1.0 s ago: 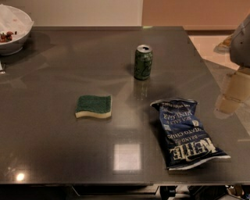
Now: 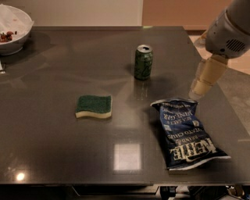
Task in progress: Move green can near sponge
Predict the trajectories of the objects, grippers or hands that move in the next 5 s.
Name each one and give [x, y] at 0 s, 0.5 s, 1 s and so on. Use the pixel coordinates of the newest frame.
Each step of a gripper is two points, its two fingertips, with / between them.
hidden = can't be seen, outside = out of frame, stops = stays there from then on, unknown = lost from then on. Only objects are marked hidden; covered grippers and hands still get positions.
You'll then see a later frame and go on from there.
green soda can: [143, 62] [143, 62] [143, 62] [143, 62] [143, 62] [143, 63] [142, 63] [137, 65] [127, 66] [119, 70] [113, 75]
robot gripper: [194, 96]/[196, 44] [178, 87]/[184, 42] [162, 78]/[172, 40] [149, 71]/[162, 38] [143, 69]/[156, 41] [139, 67]/[148, 47] [139, 64]/[141, 54] [134, 65]/[136, 54] [125, 68]/[127, 54] [117, 72]/[118, 58] [112, 76]/[112, 61]

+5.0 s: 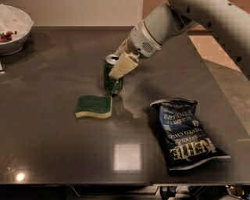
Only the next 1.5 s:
green soda can: [113, 75] [110, 78] [108, 80] [107, 81]
robot gripper: [112, 76]/[112, 61] [109, 80]/[109, 64] [106, 83]/[106, 66] [109, 92]/[109, 55]

